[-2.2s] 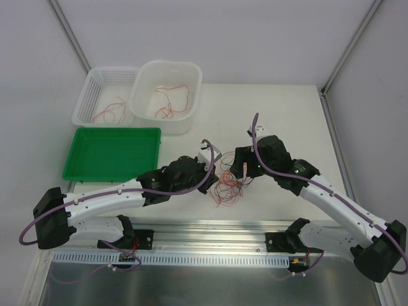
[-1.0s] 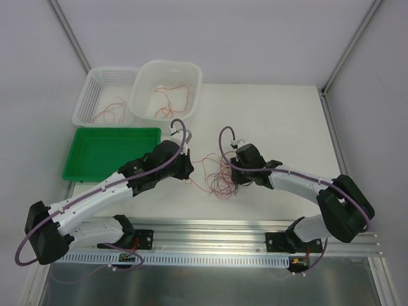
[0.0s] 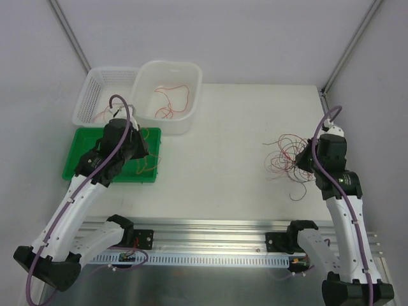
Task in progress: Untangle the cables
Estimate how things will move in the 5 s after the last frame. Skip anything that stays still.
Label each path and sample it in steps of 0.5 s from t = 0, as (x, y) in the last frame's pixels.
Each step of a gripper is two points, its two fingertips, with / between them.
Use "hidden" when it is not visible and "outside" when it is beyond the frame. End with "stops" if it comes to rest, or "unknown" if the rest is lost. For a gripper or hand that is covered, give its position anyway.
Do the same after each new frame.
orange-red cable: (147, 156) (159, 119) (166, 80) (176, 93) (179, 101) stops
orange-red cable: (290, 152) (260, 179) (252, 186) (251, 187) (251, 187) (251, 187) (251, 187) (243, 190) (235, 172) (236, 170) (232, 183)
tangled black cables: (294, 164) (272, 182) (266, 187) (265, 187) (265, 187) (265, 187) (265, 187) (260, 189) (267, 173) (274, 170) (268, 187)
thin pink cable: (281, 163) (251, 186) (242, 192) (241, 193) (241, 193) (241, 193) (241, 193) (239, 196) (252, 180) (261, 178) (251, 193)
thin pink cable: (280, 164) (251, 188) (242, 194) (242, 194) (242, 194) (242, 194) (242, 194) (240, 198) (251, 182) (261, 180) (251, 195)
thin pink cable: (283, 163) (252, 186) (244, 192) (243, 193) (243, 193) (243, 193) (243, 193) (241, 196) (254, 180) (263, 178) (253, 193)
robot's left gripper: (147, 145)/(147, 145) (157, 109)/(157, 109) (166, 63)/(167, 63) (161, 73)/(181, 73) (184, 118)/(205, 122) (220, 162)/(232, 175) (237, 167)/(243, 175) (228, 176)/(228, 176) (194, 163)/(195, 163) (184, 167)/(185, 167) (177, 171)/(196, 172)
robot's right gripper: (298, 157)/(298, 157) (259, 178)/(265, 179) (241, 179)/(260, 178) (249, 178)/(270, 175) (255, 176)/(277, 175) (253, 180)/(274, 180) (252, 182)/(273, 182) (249, 188)/(263, 189) (271, 174)/(271, 174) (281, 167)/(281, 167) (270, 183)/(271, 183)

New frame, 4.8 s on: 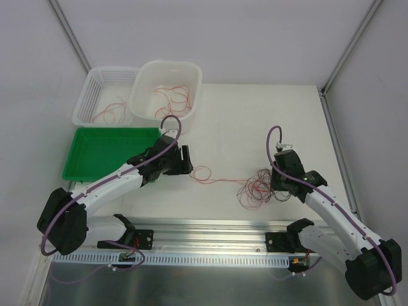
orange-red cable: (233, 183) (232, 183) (231, 183) (229, 182) (228, 182) (208, 167) (201, 162) (198, 161) (205, 158) (227, 154) (220, 163)
tangled black cables: (269, 187) (266, 186) (263, 185) (260, 185) (262, 183) (240, 181) (230, 180) (227, 180) (238, 176) (271, 167) (264, 181)
thin pink cable: (252, 193) (250, 193) (248, 193) (245, 192) (246, 192) (221, 189) (212, 187) (211, 187) (227, 183) (264, 175) (257, 187)
thin pink cable: (252, 195) (250, 195) (249, 194) (246, 193) (247, 194) (222, 190) (212, 189) (212, 189) (227, 185) (265, 177) (258, 188)
thin pink cable: (254, 193) (252, 193) (250, 192) (247, 191) (248, 192) (224, 188) (214, 187) (213, 187) (228, 183) (266, 175) (258, 187)
robot's left gripper: (179, 168)/(192, 168) (189, 152)/(204, 155) (190, 168)/(201, 169) (191, 174)/(200, 175) (193, 173)/(194, 173) (178, 125)/(179, 125) (184, 122)/(185, 122) (177, 119)/(178, 119) (152, 112)/(153, 112) (124, 107)/(124, 107) (172, 124)/(173, 124)
robot's right gripper: (273, 183)/(274, 183) (268, 182)/(269, 182) (265, 182)/(266, 182) (261, 181)/(262, 181) (264, 180)/(266, 180) (262, 182)/(275, 182) (225, 177)/(239, 173) (223, 180)/(231, 179) (244, 176)/(244, 176) (291, 164)/(292, 164) (260, 172)/(272, 172)

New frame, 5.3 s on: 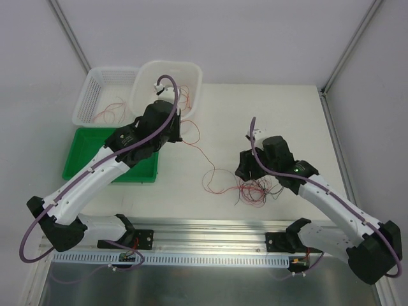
orange-red cable: (217, 168) (206, 159) (202, 156) (202, 156) (202, 153) (227, 151) (231, 162) (238, 166) (249, 163) (265, 154) (294, 135)
tangled black cables: (261, 188) (260, 188) (259, 188) (257, 188) (252, 191) (233, 173) (238, 179) (242, 179) (243, 175) (250, 170) (270, 163)
thin pink cable: (252, 193) (252, 193) (249, 193) (247, 194) (242, 196) (211, 166) (218, 173) (222, 179) (221, 182) (217, 183) (203, 179)
thin pink cable: (254, 194) (253, 194) (250, 194) (248, 195) (243, 198) (213, 167) (219, 174) (223, 180) (223, 184) (218, 185) (204, 183)
thin pink cable: (254, 193) (254, 193) (250, 193) (249, 194) (244, 196) (215, 166) (222, 173) (226, 178) (226, 180) (226, 181) (223, 178)
robot's left gripper: (178, 127)/(179, 127) (161, 113)/(161, 113) (153, 112)/(154, 112) (151, 112)/(152, 112) (151, 113)/(152, 113) (170, 129)/(194, 132) (194, 160)/(211, 167) (223, 168)/(231, 174) (227, 180)/(227, 180) (203, 176)/(204, 176) (180, 178)/(181, 178)
robot's right gripper: (236, 173)/(246, 168) (221, 189)/(229, 183) (221, 190)/(228, 184) (223, 179)/(231, 172) (228, 182)/(228, 182) (232, 144)/(232, 144) (231, 155)/(231, 155) (227, 159)/(227, 159) (241, 153)/(241, 153) (279, 143)/(279, 143) (308, 125)/(308, 125)

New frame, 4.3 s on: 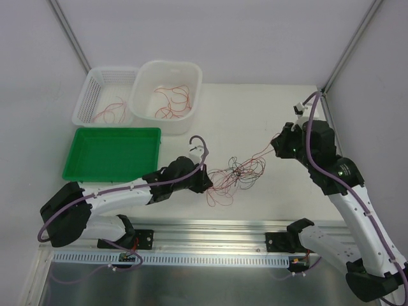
orange-red cable: (256, 161) (285, 141) (314, 122) (277, 151) (259, 169) (249, 177) (265, 170) (294, 144) (287, 145) (276, 161) (272, 164)
tangled black cables: (244, 172) (264, 166) (284, 159) (260, 173) (251, 180) (253, 184) (270, 179) (295, 156) (288, 156) (280, 170) (277, 173)
thin pink cable: (221, 184) (207, 180) (194, 177) (195, 183) (197, 185) (195, 188) (189, 189) (183, 188) (186, 190) (192, 187) (193, 187)
thin pink cable: (222, 186) (209, 184) (195, 181) (198, 185) (200, 187) (198, 189) (192, 188) (186, 186) (190, 190) (196, 190) (196, 190)
thin pink cable: (227, 182) (224, 179) (221, 177) (225, 188) (227, 193) (226, 195) (221, 189) (217, 178) (221, 193) (225, 200) (226, 200)
robot's left gripper: (212, 182)/(212, 183) (183, 178)/(183, 177) (174, 186)/(175, 186) (185, 176)/(202, 178) (192, 174)/(212, 177) (194, 178)/(212, 181) (196, 178)/(197, 178) (181, 177)/(182, 177) (182, 178)/(182, 178) (198, 169)/(201, 170) (188, 169)/(208, 172)
robot's right gripper: (273, 141)/(273, 141) (296, 136)/(296, 136) (326, 82)/(326, 82) (262, 135)/(262, 135) (278, 156)/(286, 157) (236, 179)/(254, 177) (249, 179)/(249, 179) (318, 129)/(318, 129) (327, 95)/(327, 95) (276, 152)/(286, 155) (243, 163)/(263, 161)

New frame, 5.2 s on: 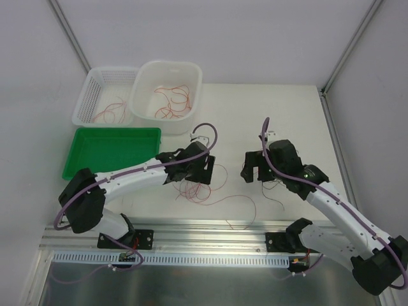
thin pink cable: (193, 187) (193, 187) (186, 155) (174, 128) (150, 119) (118, 116) (111, 102) stops
robot's left gripper: (193, 175)/(210, 179) (203, 174)/(203, 174) (189, 121)/(190, 121) (168, 89)/(169, 89) (137, 81)/(138, 81) (100, 58)/(101, 58) (77, 29)/(78, 29) (91, 68)/(113, 61) (145, 117)/(168, 114) (185, 178)/(203, 191) (193, 181)/(196, 184)
robot's right gripper: (242, 173)/(262, 170) (234, 183)/(252, 178) (215, 178)/(231, 174) (196, 186)/(211, 180) (202, 192)/(216, 185) (212, 191)/(226, 182) (217, 192)/(232, 182) (221, 194)/(236, 183) (230, 188)/(247, 178) (235, 191)/(253, 182) (236, 191)/(254, 183)

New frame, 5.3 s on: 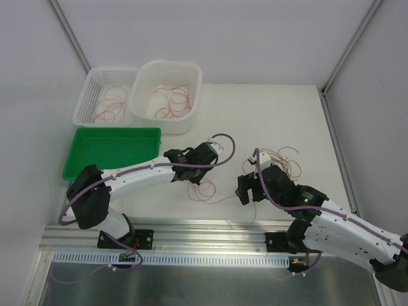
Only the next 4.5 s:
thin pink cable: (199, 189) (192, 130) (135, 101) (114, 101) (111, 107) stops
thin pink cable: (224, 201) (224, 199) (224, 198) (224, 198) (224, 198) (224, 198) (224, 198) (224, 198) (217, 186) (205, 163)
robot's left gripper: (196, 175)/(197, 176) (183, 103)/(184, 103) (124, 49)/(125, 49) (89, 39)/(90, 38) (91, 64)/(105, 60) (133, 105)/(157, 102) (179, 174)/(200, 178) (189, 183)/(202, 186) (198, 185)/(199, 185) (197, 147)/(197, 147)
robot's right gripper: (236, 191)/(254, 183) (236, 190)/(254, 182) (234, 192)/(251, 183) (231, 195)/(248, 185) (229, 197)/(245, 187) (232, 193)/(250, 183) (241, 189)/(259, 180) (244, 190)/(263, 183) stops

